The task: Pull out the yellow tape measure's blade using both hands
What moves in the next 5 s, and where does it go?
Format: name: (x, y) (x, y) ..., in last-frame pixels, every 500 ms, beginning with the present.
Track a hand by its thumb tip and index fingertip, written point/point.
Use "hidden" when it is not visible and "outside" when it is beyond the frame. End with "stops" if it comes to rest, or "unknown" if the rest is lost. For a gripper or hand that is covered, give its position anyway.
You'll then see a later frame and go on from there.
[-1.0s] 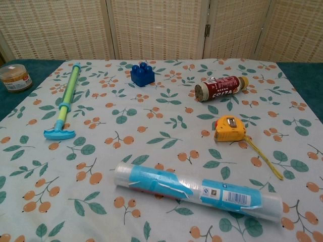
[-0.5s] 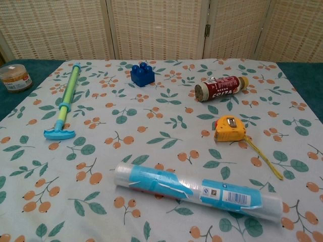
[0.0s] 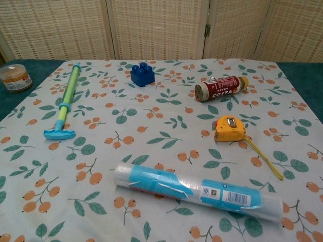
yellow tape measure: (231, 130) (231, 130) (231, 130) (231, 130) (225, 124) (199, 104) (167, 93) (153, 93) (147, 96) (145, 100) (142, 104)
left robot hand: outside outside outside outside outside (57, 70)/(71, 15) (103, 80)/(118, 21) (130, 89)/(146, 29) (138, 92)/(153, 33) (137, 94)/(151, 36) (134, 93)/(146, 36)
right robot hand: outside (274, 134)/(246, 96) (246, 140)/(221, 105) (236, 141)/(214, 113) (226, 134)/(212, 108) (197, 116)/(193, 87) (163, 105)/(165, 75) (148, 104)/(152, 73) (142, 108)/(146, 75) (139, 112)/(144, 80) (136, 117)/(140, 85)

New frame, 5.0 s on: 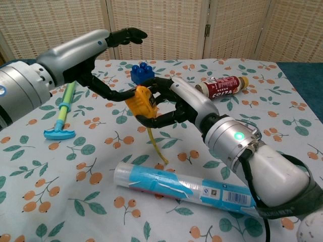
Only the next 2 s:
yellow tape measure: (142, 104) (141, 101) (142, 100) (153, 98) (181, 91)
left robot hand: (134, 93)/(146, 36) (121, 68)/(139, 47) (119, 65)/(127, 70) (99, 56)/(108, 64) (50, 42)/(61, 45)
right robot hand: (136, 117)/(140, 85) (138, 116)/(142, 84) (140, 115)/(144, 84) (156, 115)/(156, 85) (197, 110)/(192, 81)

